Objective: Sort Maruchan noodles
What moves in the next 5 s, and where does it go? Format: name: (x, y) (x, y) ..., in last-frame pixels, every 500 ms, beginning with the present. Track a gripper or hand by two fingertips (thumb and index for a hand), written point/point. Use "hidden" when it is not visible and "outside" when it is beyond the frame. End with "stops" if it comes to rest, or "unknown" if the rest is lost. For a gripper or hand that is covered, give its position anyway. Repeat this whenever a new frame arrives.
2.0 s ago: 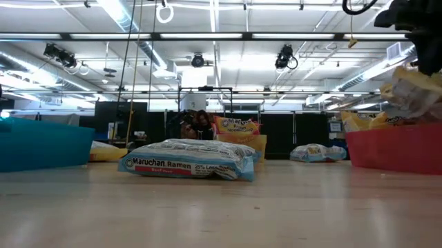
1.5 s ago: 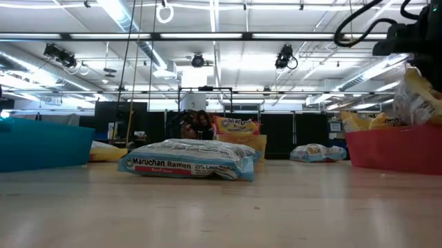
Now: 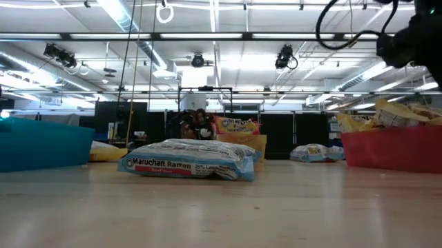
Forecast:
yellow ramen packet: (411, 124) (402, 134) (398, 137) (399, 138) (403, 137) stops
yellow ramen packet: (101, 152) (101, 152) (101, 152) (101, 152) (101, 152) (106, 151) (119, 151) (132, 151) (145, 151) (157, 148) (191, 105)
yellow ramen packet: (368, 136) (359, 136) (359, 136) (364, 136) (371, 136) (374, 136) stops
robot's left gripper: outside outside outside (165, 22)/(170, 4) (108, 91)/(122, 86) (77, 121)/(87, 125) (108, 149)/(123, 150) (146, 129)/(152, 129) (151, 147)/(144, 156) (153, 153)/(153, 154) (179, 88)/(179, 88)
robot's right gripper: outside (400, 146)/(413, 147) (423, 147)/(434, 148) (399, 151)/(417, 155) (411, 96)/(424, 97) (332, 39)/(341, 43) (320, 39)/(326, 44) (320, 39)/(327, 44) (320, 37)/(326, 42) (300, 22)/(304, 28) outside

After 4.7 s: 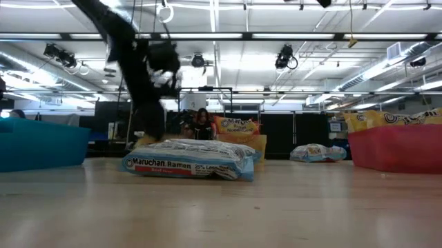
yellow ramen packet: (160, 146) (211, 77) (242, 36) hidden hidden hidden hidden hidden (410, 50) (405, 74) (418, 103)
robot's left gripper: (161, 139)/(161, 139) (194, 62)/(194, 62) outside outside outside outside outside outside outside outside outside
robot's right gripper: outside/(284, 2) outside (319, 7)/(314, 19) outside outside outside outside outside (387, 19)/(383, 33) (437, 76)/(428, 82) (429, 95)/(416, 100)

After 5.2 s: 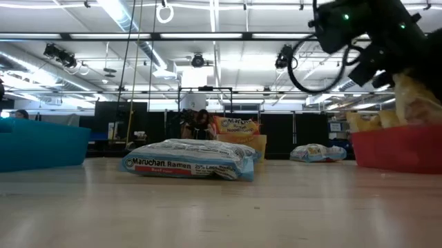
yellow ramen packet: (430, 112) (429, 129) (423, 129) stops
blue-edged ramen packet: (187, 161) (187, 161) (187, 161) (187, 161) (187, 161) (187, 160) (174, 139) (108, 74) (28, 101) (61, 116) (79, 121)
blue plastic bin: (37, 145) (37, 145) (37, 145) (37, 145) (37, 145) (37, 145) (37, 145) (37, 145) (37, 145) (43, 145) (53, 145)
robot's left gripper: outside outside outside (163, 31)/(157, 20) (178, 82)/(165, 80) (185, 143)/(170, 164) (160, 164)/(158, 166) (98, 30)/(96, 28) (19, 65)/(18, 63) (64, 99)/(64, 98) (81, 111)/(81, 109)
robot's right gripper: outside outside outside/(431, 119) (371, 51)/(357, 63) (351, 31)/(337, 41) outside/(379, 9) outside/(372, 7) outside/(346, 18) (327, 13)/(327, 32) (321, 19)/(322, 36) (316, 19)/(319, 37)

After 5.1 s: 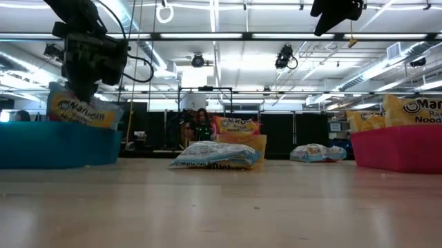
blue-edged ramen packet: (83, 122) (96, 125) (108, 128) (113, 137) (118, 138) (118, 138) (118, 138) (121, 138) (134, 138) (124, 138) (90, 136)
blue plastic bin: (55, 145) (70, 145) (86, 145) (87, 145) (90, 145) (90, 145) (90, 145) (95, 145) (113, 146) (102, 146) (60, 145)
robot's left gripper: (86, 106)/(86, 104) (98, 84)/(98, 83) (108, 114)/(108, 112) (112, 133)/(115, 129) (113, 110)/(120, 103) (86, 103)/(90, 101) (77, 119)/(77, 119) (63, 153)/(64, 153) (116, 156)/(116, 156) (71, 151)/(74, 153) (32, 157)/(38, 154)
robot's right gripper: (315, 17)/(318, 36) (319, 10)/(323, 31) (318, 9)/(322, 30) (319, 8)/(323, 30) (318, 7)/(322, 29) (317, 8)/(321, 30) outside/(340, 21) outside/(360, 10) outside/(367, 14) outside/(359, 18) outside/(352, 22)

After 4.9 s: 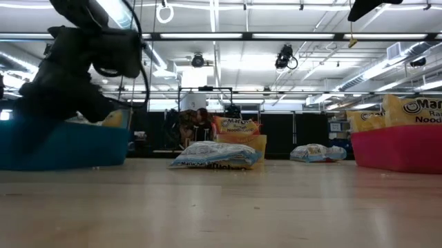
blue-edged ramen packet: (216, 156) (216, 156) (216, 156) (217, 156) (224, 156) (212, 151) (179, 74) (112, 59) (41, 92) (47, 102) (78, 103)
robot's left gripper: (21, 155)/(27, 155) (48, 108)/(54, 102) (195, 57)/(193, 51) (222, 121)/(218, 135) (226, 151)/(225, 171) (215, 153)/(215, 153) (207, 60)/(207, 60) (86, 28)/(86, 28) (64, 86)/(64, 86) (77, 87)/(77, 87) (97, 93)/(97, 93)
robot's right gripper: outside/(352, 22) outside/(350, 22) (353, 6)/(355, 25) (389, 19)/(387, 33) (387, 23)/(383, 36) (375, 22)/(375, 34) (350, 11)/(356, 27) (341, 5)/(347, 22) outside/(341, 18) stops

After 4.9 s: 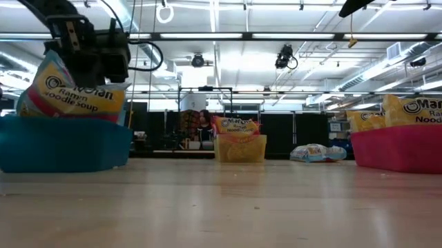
blue-edged ramen packet: (87, 136) hidden hidden hidden (101, 135) (102, 134) (102, 134) (102, 134) (99, 134) (90, 135) (109, 135)
blue-edged ramen packet: (73, 103) (100, 103) (104, 108) (110, 110) (115, 117) (120, 117) (120, 117) (120, 117) (114, 115) (100, 110) (114, 86)
blue plastic bin: (64, 145) (89, 145) (96, 145) (105, 145) (108, 145) (117, 145) (117, 145) (117, 145) (113, 145) (102, 145) (123, 145)
human hand: outside outside outside (30, 135)/(26, 141) (61, 120)/(59, 129) outside (207, 124)/(201, 131) (250, 127)/(244, 134) (339, 119)/(334, 127) (441, 91)/(439, 101) outside
robot's left gripper: (93, 92)/(93, 92) (116, 87)/(116, 87) (125, 90)/(125, 89) (127, 98)/(127, 98) (134, 101)/(131, 91) (128, 79)/(125, 68) (143, 31)/(143, 13) (133, 71)/(139, 66) (138, 96)/(153, 97) (117, 126)/(129, 130) (138, 92)/(141, 92)
robot's right gripper: outside/(342, 18) outside/(347, 20) outside/(354, 17) outside/(358, 14) outside/(356, 15) outside/(343, 15) (340, 3)/(336, 22) (376, 1)/(363, 20) outside/(391, 9) outside/(400, 0) outside/(399, 0)

